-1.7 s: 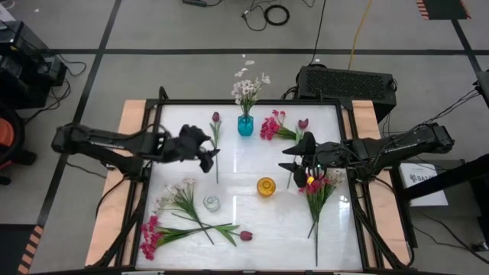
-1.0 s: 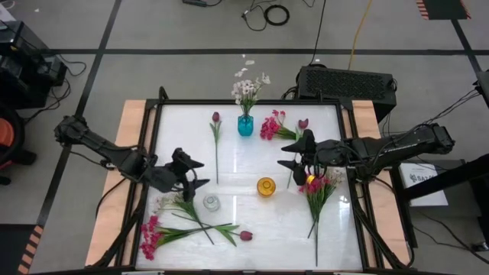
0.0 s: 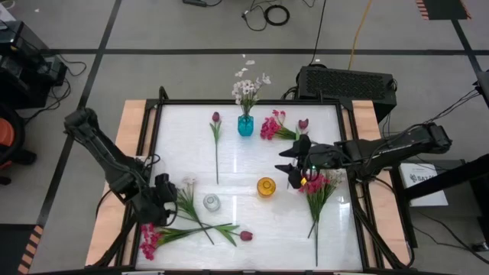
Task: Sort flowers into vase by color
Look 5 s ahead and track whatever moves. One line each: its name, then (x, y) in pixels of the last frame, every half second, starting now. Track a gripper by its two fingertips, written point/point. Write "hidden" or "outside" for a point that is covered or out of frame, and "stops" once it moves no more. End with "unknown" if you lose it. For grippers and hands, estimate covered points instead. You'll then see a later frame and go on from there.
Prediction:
white flower bunch: (183, 203) (183, 203) (184, 202) (183, 200) (178, 200) (183, 185) (199, 153) (209, 147) (210, 148) (209, 148) (203, 150)
robot's left gripper: (178, 195)/(177, 212) (185, 204)/(182, 217) (184, 202)/(183, 208) (178, 202)/(178, 203) (172, 199)/(172, 200) (180, 192)/(180, 192) (198, 155)/(198, 156) (212, 151)/(212, 151) (213, 152)/(213, 152) stops
robot's right gripper: (274, 166)/(278, 155) (274, 166)/(278, 155) (274, 166)/(278, 155) (273, 166)/(277, 155) (273, 165)/(276, 154) (258, 167)/(261, 155) (253, 172)/(254, 158) (231, 154)/(236, 142) (224, 160)/(229, 148) (218, 165)/(221, 155) (219, 159)/(220, 158)

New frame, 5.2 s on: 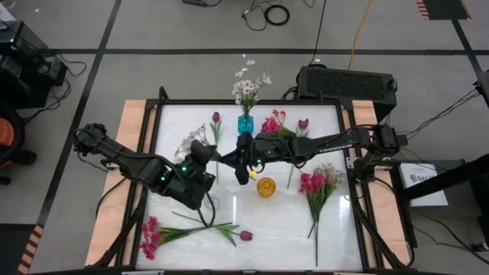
white flower bunch: (203, 150) (220, 137) (237, 131) (254, 153) (263, 174) (257, 167) (257, 168) (255, 168) (246, 164) (247, 163) (248, 160)
robot's left gripper: (216, 145)/(214, 149) (193, 137)/(202, 150) (207, 158)/(216, 173) (243, 171)/(249, 187) (270, 176)/(272, 193) (274, 169)/(276, 185) (275, 172)/(276, 181) (275, 175)/(276, 177) (264, 170)/(264, 171) (263, 167)/(264, 169) (263, 165)/(264, 167)
robot's right gripper: (221, 158)/(221, 158) (230, 142)/(230, 142) (256, 135)/(256, 135) (273, 166)/(273, 166) (277, 181)/(277, 181) (273, 172)/(272, 172) (273, 172)/(272, 172) (273, 174)/(272, 170) (273, 176)/(272, 163) (266, 178)/(265, 165) (261, 171)/(261, 166)

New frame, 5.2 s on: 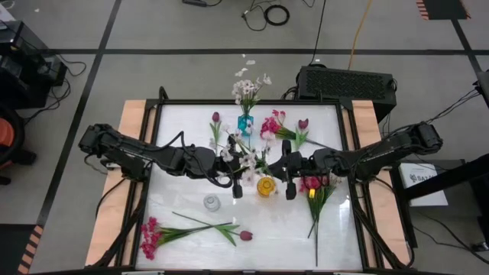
white flower bunch: (248, 158) (250, 156) (251, 155) (249, 153) (243, 144) (233, 127) (223, 109) (224, 100) (228, 99) (232, 100) (233, 105)
robot's left gripper: (263, 163)/(263, 165) (263, 159)/(264, 173) (261, 153)/(263, 167) (262, 156)/(262, 160) (251, 139)/(251, 140) (236, 109)/(237, 110) (229, 103)/(230, 104) (235, 104)/(236, 105) (234, 102)/(235, 103) (238, 107)/(239, 109) (234, 110)/(238, 118)
robot's right gripper: (261, 169)/(261, 169) (261, 169)/(261, 169) (261, 169)/(261, 169) (261, 170)/(261, 168) (263, 167)/(263, 160) (264, 166)/(265, 157) stops

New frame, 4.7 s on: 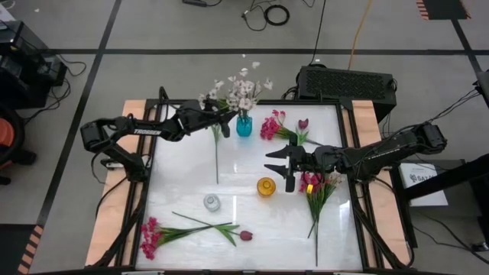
white flower bunch: (233, 102) (233, 107) (227, 110) (226, 113) stops
robot's left gripper: (237, 107)/(239, 111) (230, 108)/(236, 118) (208, 107)/(216, 117) (220, 106)/(225, 114) (221, 108)/(229, 124) (214, 104)/(223, 121) (220, 107)/(228, 125) (222, 113)/(228, 131) (222, 112)/(228, 132) (212, 113)/(218, 133) (204, 110)/(212, 129)

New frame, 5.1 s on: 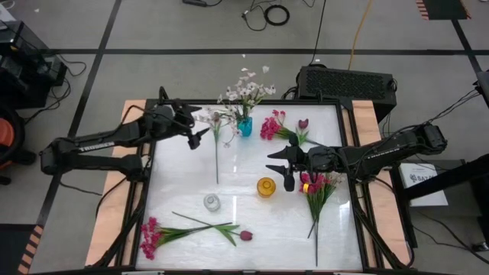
robot's left gripper: (202, 108)/(210, 128) (186, 102)/(197, 121) (199, 120)/(205, 137) (209, 113)/(215, 122) (201, 98)/(208, 105) (201, 115)/(207, 123) (218, 129)/(223, 138) (213, 105)/(219, 113) (210, 116)/(216, 125) (213, 141)/(216, 151) (213, 151)/(215, 161)
robot's right gripper: (265, 165)/(267, 157) (265, 165)/(267, 157) (265, 165)/(267, 157) (265, 165)/(267, 156) (265, 165)/(267, 157) (266, 167)/(267, 159) (266, 167)/(267, 158) (266, 166)/(267, 158) (270, 167)/(271, 159) (285, 181)/(287, 174) (296, 200)/(299, 194)

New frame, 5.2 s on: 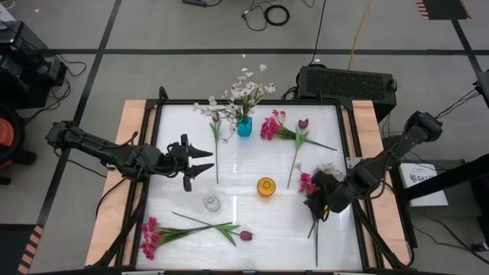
white flower bunch: (323, 191) (323, 191) (323, 191) (322, 193) (322, 193) (322, 193) (322, 193) (321, 192) (313, 182) (308, 161) (302, 147)
pink flower bunch: (314, 204) (314, 204) (313, 205) (305, 209) (306, 208) (307, 208) (307, 208) (308, 208) (312, 202) (306, 196) (306, 196)
robot's right gripper: (305, 203)/(308, 198) (317, 198)/(323, 193) (314, 200)/(319, 197) (306, 201)/(306, 200) (314, 204)/(321, 200) (322, 198)/(332, 196) (322, 200)/(330, 197) (320, 198)/(324, 197) (319, 184)/(319, 184) (313, 166)/(313, 166) (309, 149)/(309, 149)

